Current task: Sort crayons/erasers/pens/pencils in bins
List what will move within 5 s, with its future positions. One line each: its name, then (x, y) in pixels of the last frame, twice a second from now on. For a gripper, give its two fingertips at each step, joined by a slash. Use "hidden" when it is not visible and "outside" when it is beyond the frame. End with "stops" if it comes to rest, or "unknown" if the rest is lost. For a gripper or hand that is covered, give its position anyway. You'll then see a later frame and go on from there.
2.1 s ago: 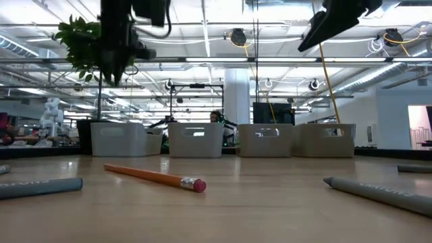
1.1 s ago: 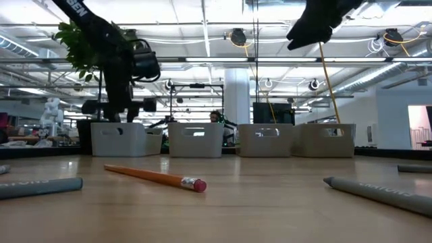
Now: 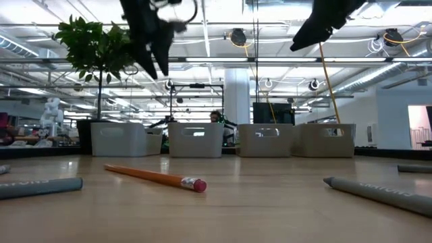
gray crayon: (4, 169) (4, 169) (4, 169) (4, 169) (4, 169) (5, 170) (12, 172) (49, 153) (128, 102) (203, 47) (197, 107)
robot's left gripper: (156, 79)/(166, 76) (74, 74)/(109, 61) outside/(13, 59) outside outside/(11, 154) outside/(31, 178) (14, 179)/(32, 178) (49, 170)/(57, 170) (137, 100)/(140, 98) (201, 45)/(202, 44) (193, 109)/(195, 109)
robot's right gripper: (293, 42)/(291, 50) (307, 31)/(297, 41) outside/(335, 4) outside outside/(375, 4) outside/(362, 12) outside/(356, 15) outside/(365, 12) outside/(337, 12) (320, 28)/(308, 36) (302, 59)/(298, 63)

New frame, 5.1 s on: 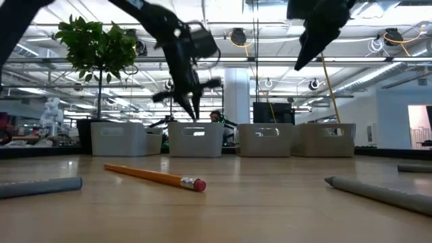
robot's left gripper: (195, 118)/(197, 118) (192, 137)/(198, 136) (190, 94)/(200, 90) (170, 22)/(179, 13) outside outside (185, 42)/(193, 26) (215, 17)/outside outside outside outside
robot's right gripper: (299, 66)/(296, 70) (283, 74)/(286, 79) (312, 88)/(316, 95) (387, 123)/(386, 125) outside outside (363, 125)/(364, 126) outside outside outside outside

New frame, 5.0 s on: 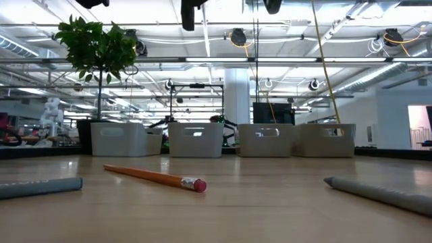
robot's left gripper: outside outside (212, 68)/(213, 67) (201, 134)/(202, 134) (194, 142)/(203, 140) (193, 72)/(202, 65) (188, 13)/(195, 1) (190, 7)/outside stops
robot's right gripper: outside outside outside (310, 11)/(304, 35) (390, 84)/(364, 100) outside outside outside outside outside outside

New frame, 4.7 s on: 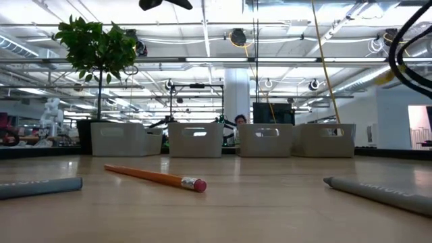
robot's left gripper: (191, 9)/outside (191, 8)/outside outside outside outside outside outside (199, 76)/(201, 76) (199, 131)/(202, 130) (192, 136)/(200, 136) (176, 73)/(184, 69)
robot's right gripper: outside outside outside outside outside outside outside outside outside/(287, 4) (293, 40)/(283, 55) (344, 25)/(287, 53)

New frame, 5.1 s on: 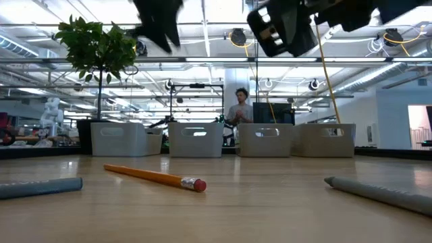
gray crayon: (381, 194) (381, 194) (392, 191) (412, 189) (317, 22) hidden hidden hidden hidden hidden hidden
robot's left gripper: (171, 55)/(179, 50) outside outside outside outside outside outside outside outside outside (211, 70)/(212, 69)
robot's right gripper: (370, 16)/(294, 50) outside/(341, 116) outside/(414, 210) outside (323, 16)/(318, 15) outside outside outside outside outside outside

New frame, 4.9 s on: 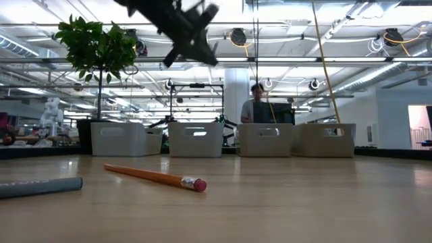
robot's left gripper: (216, 63)/(217, 62) (195, 98)/(196, 98) (192, 140)/(194, 140) (188, 146)/(195, 146) (171, 89)/(177, 86) (102, 33)/(113, 22) outside outside outside outside (129, 71)/(129, 69)
robot's right gripper: outside outside outside/(267, 3) outside/(266, 4) outside outside outside outside outside outside outside

